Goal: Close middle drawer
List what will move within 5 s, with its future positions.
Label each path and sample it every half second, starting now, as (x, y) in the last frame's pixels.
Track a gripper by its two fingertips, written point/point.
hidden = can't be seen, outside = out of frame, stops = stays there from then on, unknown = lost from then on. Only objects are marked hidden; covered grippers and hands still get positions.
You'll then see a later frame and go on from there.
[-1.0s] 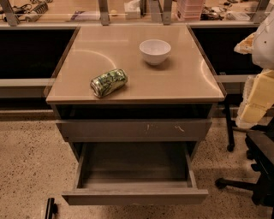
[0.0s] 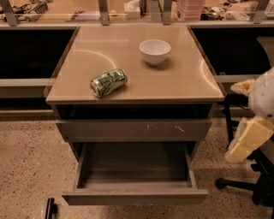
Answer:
gray middle drawer: (135, 170) (135, 170) (135, 170) (135, 170) (135, 170) (135, 170) (135, 170) (135, 170) (135, 170) (135, 169) (135, 163)
robot gripper: (232, 88)/(229, 159) (215, 127)/(203, 192) (203, 152)/(187, 204) (196, 168)/(181, 202) (188, 179)/(185, 187) (193, 184)/(191, 189) (197, 188)/(196, 191) (197, 192)/(196, 195) (197, 197)/(197, 200) (194, 196)/(193, 198) (191, 188)/(191, 190)

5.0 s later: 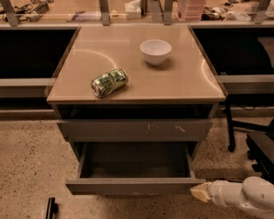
gray middle drawer: (135, 163) (135, 158) (135, 154) (135, 152) (135, 149) (135, 148) (135, 145) stops
robot gripper: (191, 188)/(191, 190) (191, 185)/(191, 187) (191, 177)/(191, 180) (191, 170)/(190, 172) (192, 168)/(191, 170) (194, 162)/(194, 164) (196, 158)/(195, 160) (196, 157)/(196, 159) (199, 159)/(198, 161) (201, 163)/(200, 165) (202, 165)/(201, 167)

